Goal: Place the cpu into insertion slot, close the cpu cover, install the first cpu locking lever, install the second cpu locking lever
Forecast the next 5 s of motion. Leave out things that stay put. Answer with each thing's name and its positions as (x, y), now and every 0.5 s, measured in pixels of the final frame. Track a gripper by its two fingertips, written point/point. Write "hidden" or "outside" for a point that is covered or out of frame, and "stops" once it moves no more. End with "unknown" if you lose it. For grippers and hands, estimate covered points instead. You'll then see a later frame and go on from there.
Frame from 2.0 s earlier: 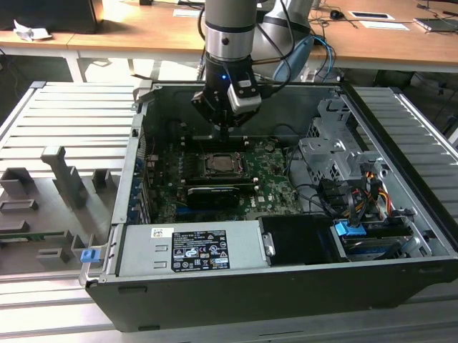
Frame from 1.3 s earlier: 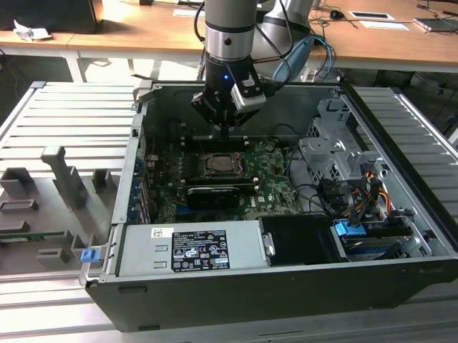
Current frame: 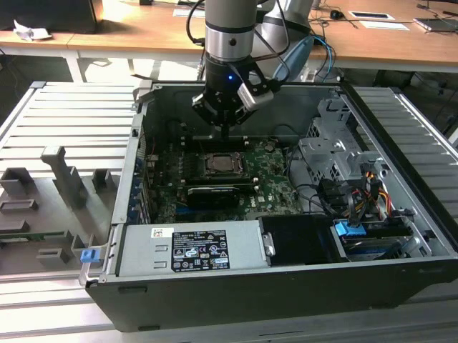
gripper: (224, 141)/(224, 141) (224, 140)/(224, 141) (221, 142)/(221, 142) (220, 143)/(220, 143) (220, 145)/(220, 145) (217, 145)/(216, 145) (215, 146)/(214, 146) (214, 146)/(213, 146) (209, 146)/(209, 146) (202, 146)/(201, 146) (196, 146)/(196, 146)

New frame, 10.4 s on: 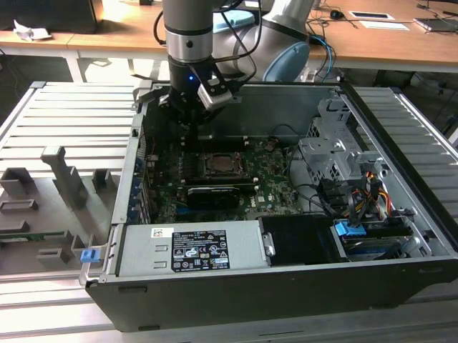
metal CPU locking lever: (201, 144) (202, 143) (202, 143) (203, 143) (203, 143) (204, 143) (205, 143) (207, 143) (215, 145) stops
gripper: (194, 139)/(194, 139) (195, 139)/(194, 139) (196, 139)/(196, 139) (197, 140)/(197, 140) (198, 140)/(198, 140) (200, 140)/(199, 140) (201, 140)/(201, 140) (202, 140)/(202, 140) (203, 141)/(203, 141) stops

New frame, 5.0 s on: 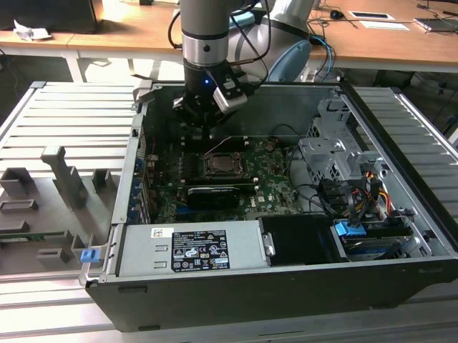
gripper: (206, 142)/(206, 142) (207, 141)/(207, 141) (207, 138)/(207, 138) (210, 137)/(210, 137) (215, 140)/(214, 140) (216, 141)/(216, 141) stops

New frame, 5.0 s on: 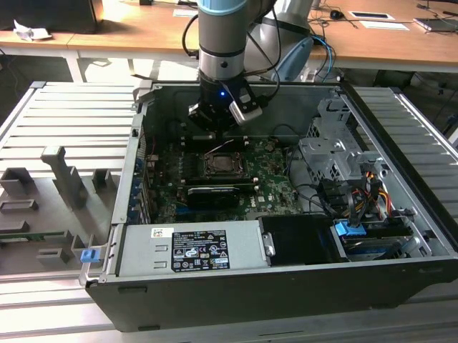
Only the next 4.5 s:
gripper: (218, 143)/(218, 143) (219, 144)/(219, 144) (226, 145)/(226, 145) (228, 146)/(228, 146) (229, 149)/(228, 149) stops

